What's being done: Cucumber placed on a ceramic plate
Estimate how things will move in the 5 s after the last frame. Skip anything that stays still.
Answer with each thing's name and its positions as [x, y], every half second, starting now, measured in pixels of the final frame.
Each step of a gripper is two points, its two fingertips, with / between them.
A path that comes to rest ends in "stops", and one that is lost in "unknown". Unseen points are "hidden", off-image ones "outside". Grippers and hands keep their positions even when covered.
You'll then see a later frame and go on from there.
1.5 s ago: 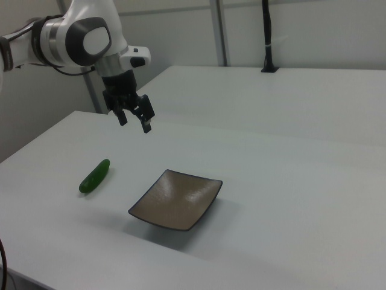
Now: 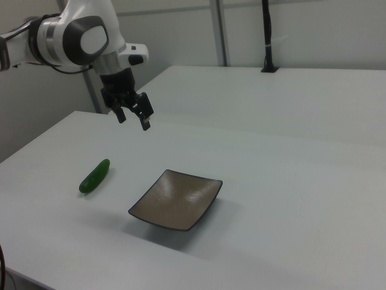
green cucumber: [95, 177] [95, 177] [95, 177] [95, 177] [95, 177] [96, 177] [96, 176] [101, 164] [105, 152] [130, 148] [150, 157]
gripper: [147, 129]/[125, 122] [126, 132]/[103, 127] [110, 150]/[87, 147] [100, 170]/[77, 167] [101, 179]/[80, 177] [103, 183]/[85, 182] [99, 185]/[90, 184] [98, 176]/[89, 175] [108, 161]/[98, 161] [135, 154]/[125, 153] [157, 169]/[147, 168]

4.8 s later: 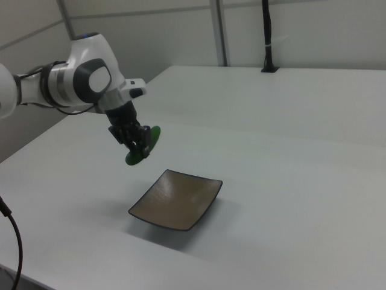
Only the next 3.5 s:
green cucumber: [144, 146] [158, 170] [171, 193] [176, 202] [175, 202] [173, 202] [171, 201] [170, 201]
gripper: [147, 156]/[137, 155] [164, 183]/[153, 181] [169, 200]/[151, 197] [173, 195]/[150, 191] [166, 159]/[143, 151] [164, 140]/[140, 132] [157, 137]/[134, 130] [155, 137]/[131, 130]

